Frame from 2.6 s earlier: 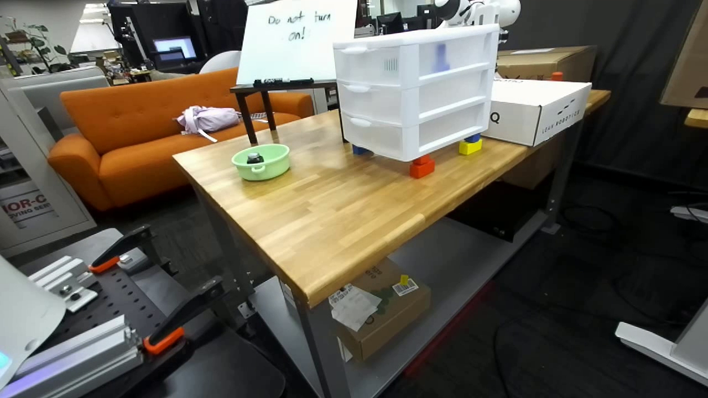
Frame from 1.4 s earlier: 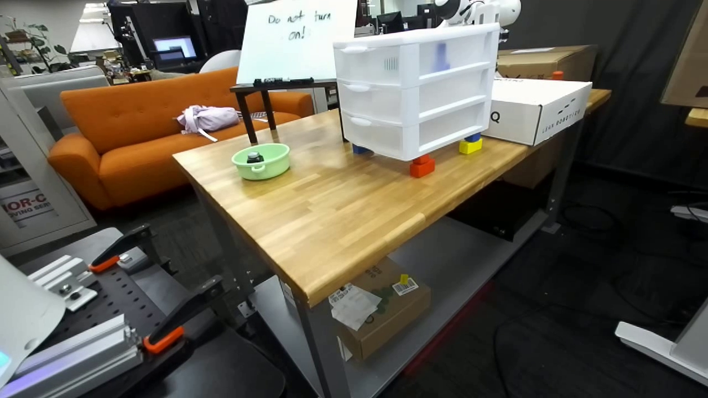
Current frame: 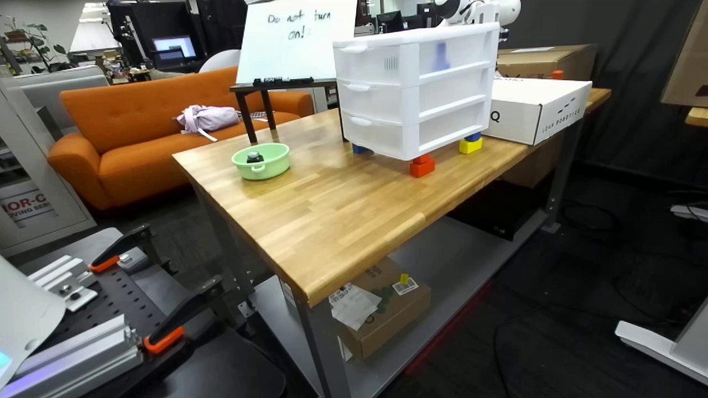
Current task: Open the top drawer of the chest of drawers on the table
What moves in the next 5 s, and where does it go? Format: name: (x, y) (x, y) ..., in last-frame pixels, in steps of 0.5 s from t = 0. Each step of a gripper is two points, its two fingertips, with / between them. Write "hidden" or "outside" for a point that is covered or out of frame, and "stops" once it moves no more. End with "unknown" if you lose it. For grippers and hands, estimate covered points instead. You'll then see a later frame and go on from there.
gripper: outside outside outside outside outside outside/(322, 31) (338, 3)/(325, 36) (334, 2)/(322, 37) (332, 21)/(319, 57) (336, 31)/(322, 67) (335, 31)/(321, 67)

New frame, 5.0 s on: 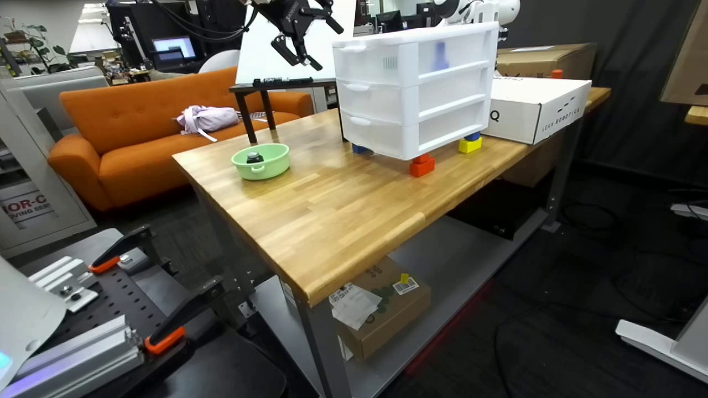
gripper: (335, 31)/(321, 67) (336, 18)/(322, 55) (341, 22)/(326, 59) (342, 30)/(326, 67) (345, 27)/(332, 65) (347, 30)/(338, 69) stops

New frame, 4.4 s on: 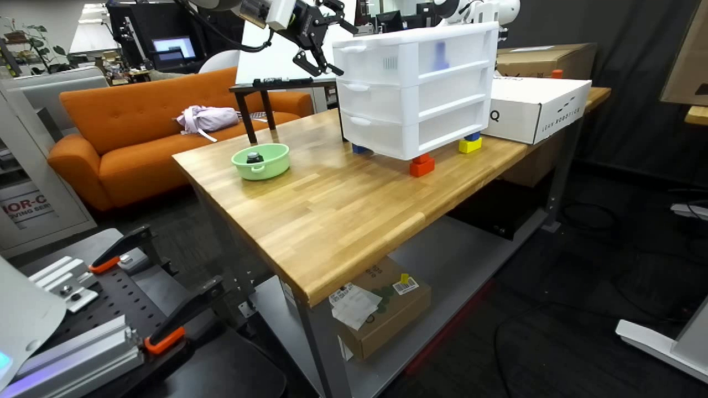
gripper: (349, 32)/(340, 71) (349, 32)/(340, 71) (349, 32)/(340, 71) (349, 33)/(340, 72) (348, 34)/(339, 73) (349, 33)/(339, 72) (353, 31)/(345, 64) (360, 36)/(356, 52) (362, 36)/(358, 53) (362, 37)/(358, 52) (363, 43)/(361, 51)

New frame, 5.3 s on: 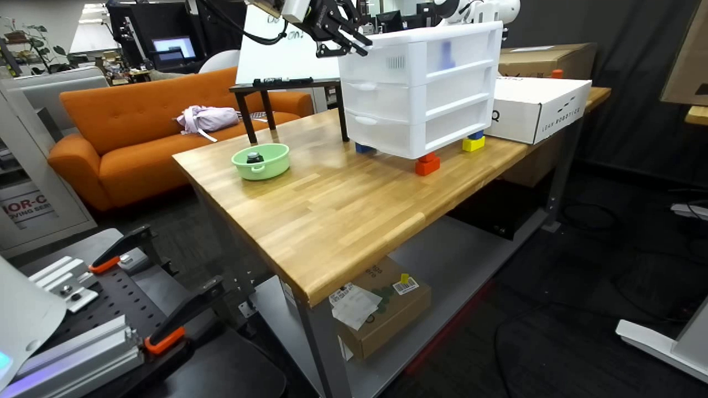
translucent white top drawer: (418, 57) (413, 59) (398, 60) (383, 62) (368, 69) (363, 69) (359, 70) (351, 72) (345, 73) stops
gripper: (363, 43)/(361, 51) (358, 45)/(356, 53) (342, 53)/(340, 61) (324, 65)/(322, 74) (309, 64)/(307, 73) (302, 61)/(301, 70) (299, 64)/(297, 73) (291, 65)/(289, 74) (283, 64)/(282, 73) (276, 58)/(270, 88) (274, 52)/(267, 92)

